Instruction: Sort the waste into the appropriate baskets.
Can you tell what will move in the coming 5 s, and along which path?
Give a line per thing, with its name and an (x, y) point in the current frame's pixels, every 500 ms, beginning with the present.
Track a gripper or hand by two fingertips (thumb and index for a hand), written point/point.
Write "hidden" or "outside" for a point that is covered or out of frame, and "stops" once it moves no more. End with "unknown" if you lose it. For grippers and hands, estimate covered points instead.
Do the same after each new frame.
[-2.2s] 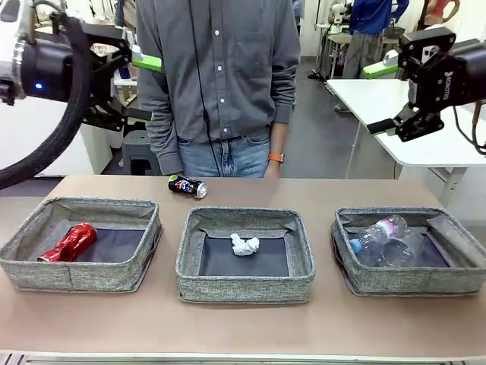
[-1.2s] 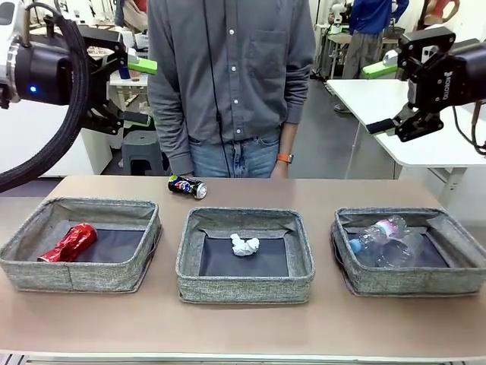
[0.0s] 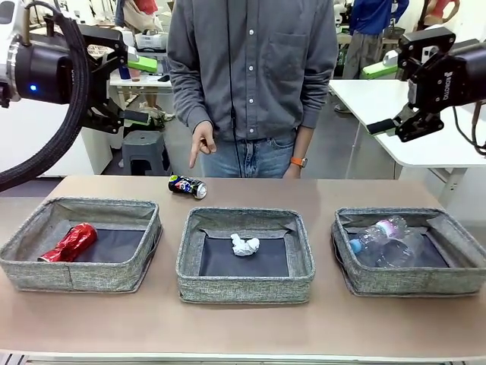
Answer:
robot's left gripper: (157, 69)/(149, 116) (157, 69)/(149, 116) (171, 115)/(157, 142) (164, 196)/(160, 188) (144, 204)/(152, 190) (148, 191)/(157, 172) (176, 178)/(183, 152) (177, 183)/(186, 157) (176, 189)/(183, 165) (173, 188)/(181, 166) (173, 197)/(181, 177)

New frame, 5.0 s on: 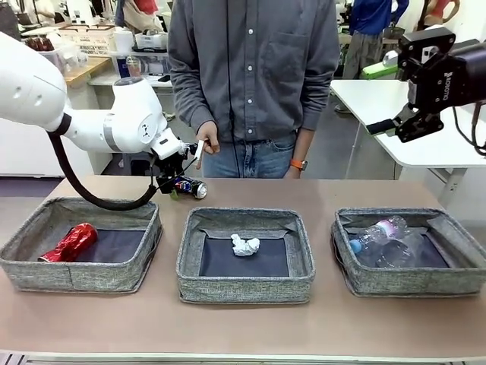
black Pepsi can: (188, 186) (188, 187) (190, 187) (189, 187) (189, 185) (191, 182) (197, 178) (202, 174) (205, 179) (212, 176) (244, 174)
hand on the right: (283, 186)/(286, 197) (283, 186)/(286, 197) (283, 186)/(286, 197) (283, 185)/(286, 196) (283, 185)/(286, 196) (278, 184)/(282, 195) (270, 184)/(275, 194) (263, 183)/(268, 193) (263, 185)/(268, 194) (265, 184)/(270, 194) (275, 185)/(279, 195)
robot's left gripper: (173, 197)/(181, 177) (175, 195)/(183, 175) (179, 194)/(186, 173) (183, 195)/(185, 188) (184, 191)/(184, 191) (181, 193)/(184, 184) (175, 182)/(177, 173) (191, 189)/(193, 179) (193, 194)/(197, 184) (200, 194)/(203, 184) (249, 190)/(242, 181)

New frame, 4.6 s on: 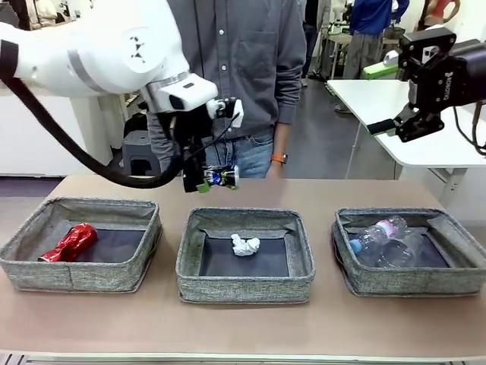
black Pepsi can: (214, 176) (251, 174) (261, 155) (265, 135) (244, 103) (240, 71) (241, 61) stops
hand on the left: outside outside outside outside outside outside outside outside outside (197, 165)/(184, 178) (165, 169)/(135, 190)
hand on the right: (266, 184)/(270, 194) (277, 185)/(281, 195) stops
robot's left gripper: (209, 192)/(210, 181) (252, 189)/(242, 182) (295, 157)/(273, 159) (282, 146)/(258, 146) (263, 113)/(237, 114) (261, 82)/(235, 84) (262, 72)/(236, 74) stops
robot's right gripper: (367, 129)/(364, 76) (367, 129)/(364, 76) (373, 123)/(374, 67) (439, 154)/(443, 100) (436, 150)/(442, 95) stops

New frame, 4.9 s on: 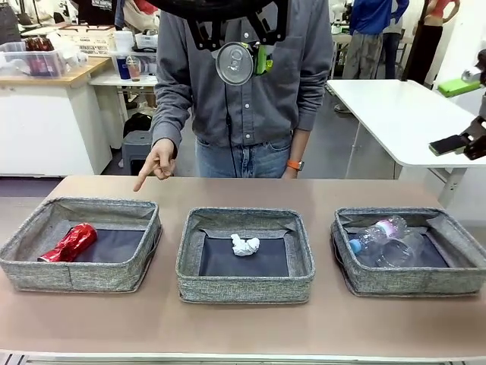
black Pepsi can: (242, 62) (241, 64) (203, 89) (123, 154) (86, 205) (89, 212) (93, 216) (100, 232) (104, 248) stops
hand on the left: (165, 169)/(135, 191) (165, 167)/(136, 188) (164, 165)/(136, 186) (163, 164)/(135, 185) (162, 163)/(134, 183) (160, 162)/(133, 182) (159, 161)/(132, 181) (158, 159)/(131, 180) (179, 157)/(173, 167) (187, 175)/(183, 182) outside
hand on the right: (280, 186)/(283, 197) (280, 186)/(283, 196) (279, 186)/(282, 196) (278, 185)/(281, 196) (276, 185)/(279, 195) (275, 184)/(278, 195) (272, 184)/(276, 194) (270, 183)/(274, 194) (267, 183)/(271, 194) (262, 183)/(266, 193) (260, 182)/(265, 193)
robot's left gripper: (262, 75)/(237, 77) (262, 75)/(237, 77) (237, 92)/(214, 92) (130, 168)/(108, 169) (98, 210)/(76, 212) (105, 216)/(85, 219) (111, 214)/(81, 219) (116, 214)/(78, 219) (119, 211)/(74, 218) (146, 144)/(112, 170) (125, 51)/(129, 109)

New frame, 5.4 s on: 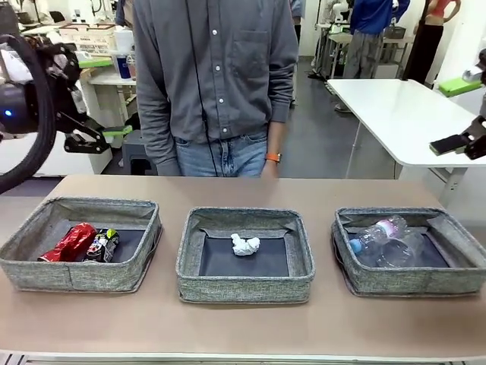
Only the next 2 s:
hand on the right: (260, 182)/(265, 192) (258, 182)/(263, 193) (260, 182)/(264, 192) (265, 179)/(270, 189) (278, 178)/(283, 187)
robot's left gripper: (109, 64)/(128, 124) (101, 35)/(121, 97) (104, 39)/(123, 101) stops

